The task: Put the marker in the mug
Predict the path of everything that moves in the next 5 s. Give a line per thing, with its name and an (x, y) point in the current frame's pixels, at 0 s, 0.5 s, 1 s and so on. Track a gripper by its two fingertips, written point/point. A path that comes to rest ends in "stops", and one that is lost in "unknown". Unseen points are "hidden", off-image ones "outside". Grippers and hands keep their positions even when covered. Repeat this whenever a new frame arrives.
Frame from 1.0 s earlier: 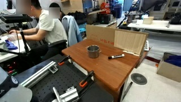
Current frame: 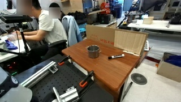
black and white marker: (116, 57) (116, 57) (116, 57) (116, 57) (116, 57) (116, 57) (116, 57) (116, 57) (116, 57) (116, 57) (116, 52)
gripper: outside outside (96, 18)/(91, 17) (109, 45)/(104, 36) (123, 52)/(116, 42) (131, 51)/(123, 43) (125, 52)/(120, 44) (120, 56)/(116, 49) (120, 63)/(116, 55) (121, 59)/(119, 56) (123, 55)/(122, 54)

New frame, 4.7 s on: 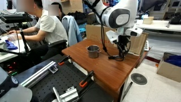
black and white marker: (116, 57) (115, 50) (114, 43) (113, 37) (110, 35) (103, 36) (100, 40) (98, 44) (96, 48) (94, 49) (94, 49)
gripper: (121, 57)/(120, 56) (124, 52)/(123, 51) (123, 37)/(121, 36) (117, 36)/(116, 35) (114, 33)/(113, 32) (106, 33)/(105, 32) (99, 37)/(98, 37) (97, 41)/(96, 40) (98, 44)/(96, 43) (98, 45)/(94, 44) (101, 42)/(95, 39)

